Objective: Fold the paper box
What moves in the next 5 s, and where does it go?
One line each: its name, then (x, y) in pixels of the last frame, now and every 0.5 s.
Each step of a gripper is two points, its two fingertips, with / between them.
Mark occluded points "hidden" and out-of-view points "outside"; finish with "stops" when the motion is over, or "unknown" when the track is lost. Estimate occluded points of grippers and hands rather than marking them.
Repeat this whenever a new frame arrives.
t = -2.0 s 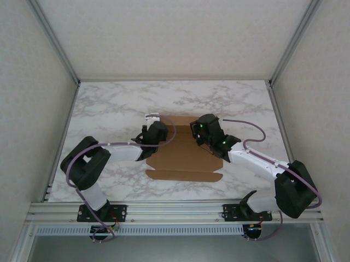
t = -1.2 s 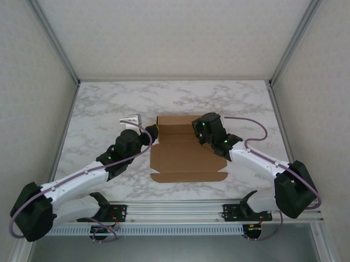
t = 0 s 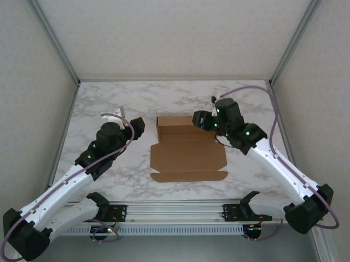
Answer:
brown cardboard box: (188, 150) (188, 150) (188, 150) (186, 142) (184, 130) (186, 124) (168, 134) (166, 131) (164, 126) (169, 125) (170, 125)
robot's left gripper: (125, 120)/(139, 117) (122, 118)/(137, 117) (122, 120)/(137, 119) (120, 119)/(135, 118) (113, 115)/(128, 113) (113, 114)/(128, 112) (114, 113)/(129, 110) (114, 115)/(129, 112) (109, 114)/(124, 111) stops
robot's right gripper: (195, 116)/(205, 118) (191, 121)/(202, 112) (188, 127)/(193, 115) (187, 123)/(192, 113) (193, 107)/(200, 102) (199, 132)/(208, 134) (191, 126)/(204, 126) (180, 120)/(187, 112) (186, 119)/(188, 118) (199, 127)/(202, 125) (199, 134)/(204, 131)

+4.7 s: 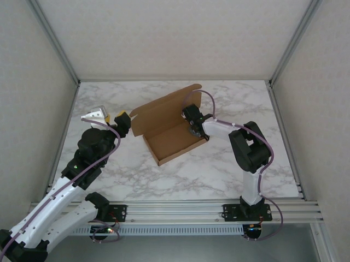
robot's left gripper: (108, 114)/(123, 111) (108, 114)/(123, 111) (108, 114)/(122, 111) (107, 114)/(122, 111) (107, 114)/(122, 111) (112, 116)/(129, 113) (116, 113)/(133, 111) (104, 120)/(120, 113) (107, 117)/(121, 110) (101, 115)/(114, 105) (120, 108)/(126, 99)
robot's right gripper: (199, 129)/(203, 125) (197, 133)/(203, 130) (199, 132)/(202, 130) (200, 132)/(201, 131) (201, 133)/(202, 132) (201, 138)/(213, 135) (205, 106)/(220, 104) (205, 106)/(216, 98) (203, 101)/(209, 92) (199, 106)/(201, 102) (202, 105)/(202, 105)

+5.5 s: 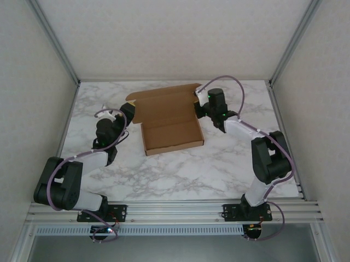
brown cardboard box: (168, 118) (169, 117) (170, 116) (169, 116) (169, 116) (169, 116) (169, 117) (170, 117) (167, 122) (165, 126) (167, 133)
robot's left gripper: (128, 111)/(132, 104) (125, 110)/(132, 103) (121, 107)/(137, 109) (126, 97)/(140, 105) (136, 92)/(144, 99) (142, 99)/(142, 99) (144, 103)/(145, 103) (138, 103)/(139, 103) (135, 108)/(135, 108) (134, 112)/(134, 112) (136, 122)/(136, 122)
robot's right gripper: (196, 103)/(196, 103) (199, 102)/(199, 102) (203, 104)/(204, 104) (201, 108)/(201, 107) (200, 109)/(200, 109) (200, 108)/(201, 108) (202, 102)/(202, 102) (197, 103)/(197, 103) (194, 106)/(195, 106) (193, 111)/(193, 111) (193, 117)/(193, 117)

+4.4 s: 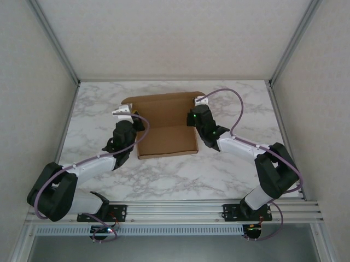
brown cardboard box: (165, 125) (166, 132) (168, 138) (168, 141) (168, 141) (168, 137) (170, 138) (177, 139) (184, 147) (186, 147) (187, 145)
robot's left gripper: (134, 111)/(134, 110) (135, 121)/(135, 121) (136, 130)/(136, 130) (136, 133)/(136, 133) (136, 131)/(136, 131) (138, 130)/(139, 130) (139, 130)/(139, 130) (147, 133)/(147, 133) (155, 134)/(155, 134) (155, 134)/(155, 134) (158, 133)/(158, 133)
robot's right gripper: (193, 110)/(193, 110) (193, 116)/(193, 116) (193, 119)/(194, 119) (193, 123)/(193, 123) (193, 123)/(193, 123) (194, 121)/(194, 121) (189, 123)/(196, 123) (197, 127)/(208, 124) (206, 136)/(216, 133) (205, 140)/(213, 137) (215, 135)/(224, 136)

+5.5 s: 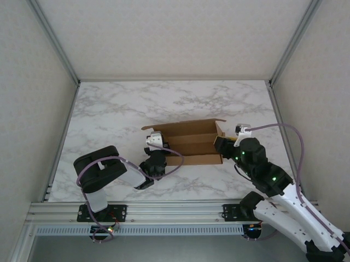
brown cardboard box: (188, 142) (189, 144) (191, 146) (191, 146) (191, 145) (191, 145) (192, 146) (192, 147) (192, 147) (193, 148) (195, 145)
robot's left gripper: (158, 132)/(158, 132) (156, 132)/(156, 132) (161, 135)/(162, 135) (158, 143)/(169, 145) (151, 135)/(163, 135) (137, 118)/(149, 116) (158, 118)/(170, 118) (162, 122)/(173, 123) (161, 123)/(172, 124) (162, 126)/(173, 127) (162, 128)/(173, 128)
robot's right gripper: (217, 137)/(225, 138) (206, 122)/(210, 122) (194, 120)/(199, 121) (196, 133)/(200, 134) (195, 133)/(199, 134) (195, 142)/(200, 143) (194, 148)/(200, 148) (208, 146)/(224, 149) (214, 154)/(229, 159) (214, 156)/(227, 160) (217, 152)/(224, 155)

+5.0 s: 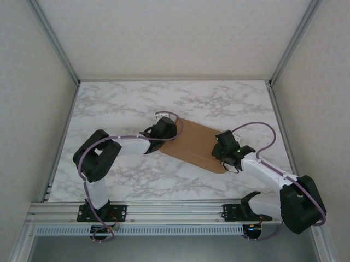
brown cardboard box: (195, 145) (190, 143) (184, 140) (180, 139) (181, 138) (183, 138) (184, 134) (182, 137) (179, 139) (178, 139) (177, 137)
robot's left gripper: (162, 128)/(173, 128) (152, 135)/(163, 133) (145, 128)/(156, 126) (162, 121)/(172, 120) (167, 131)/(175, 129) (167, 130)/(175, 129) (168, 130)/(175, 128) (167, 130)/(174, 128) (163, 134)/(171, 133) (152, 121)/(163, 120) (141, 134)/(150, 132)
robot's right gripper: (217, 152)/(224, 155) (205, 141)/(213, 144) (201, 141)/(212, 144) (198, 141)/(209, 141) (183, 145)/(193, 137) (182, 150)/(187, 137) (183, 147)/(186, 138) (182, 149)/(186, 138) (196, 125)/(206, 121) (205, 128)/(214, 128) (204, 128)/(214, 131)

